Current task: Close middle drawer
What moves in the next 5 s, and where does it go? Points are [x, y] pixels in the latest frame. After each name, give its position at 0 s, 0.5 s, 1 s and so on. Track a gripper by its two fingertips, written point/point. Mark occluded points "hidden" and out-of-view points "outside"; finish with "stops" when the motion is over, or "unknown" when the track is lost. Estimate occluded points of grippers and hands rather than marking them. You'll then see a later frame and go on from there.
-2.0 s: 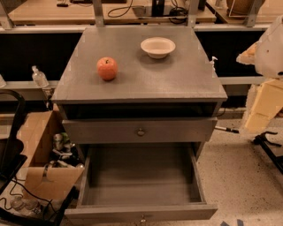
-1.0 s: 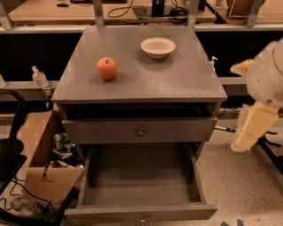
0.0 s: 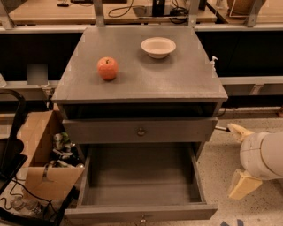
robot gripper: [229, 125]/[232, 196] [228, 137]/[225, 205] [227, 148]/[218, 214] [226, 163]/[214, 221] [224, 188]/[214, 224] [221, 193]/[212, 224] [217, 200]/[209, 224] outside outside outside [178, 219]/[178, 223]

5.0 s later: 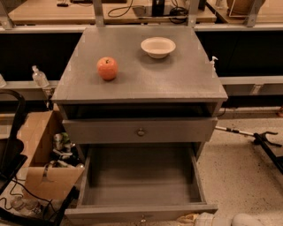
gray wooden drawer: [141, 184] [141, 181] [141, 177] [141, 173] [141, 168] [141, 165] [141, 162] stops
robot gripper: [178, 219]/[178, 223] [177, 214]/[177, 218] [176, 209]/[176, 213] [173, 202]/[173, 206] [168, 193]/[168, 197] [165, 188]/[165, 192] [163, 182]/[163, 185] [164, 181]/[164, 185] [167, 179]/[167, 183] [164, 188]/[164, 192] [164, 188]/[164, 192]

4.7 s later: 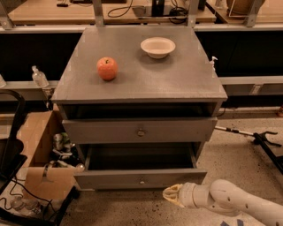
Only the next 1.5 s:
robot gripper: [163, 192]/[163, 196] [164, 186]/[164, 190] [165, 180]/[165, 184] [166, 176]/[166, 180]

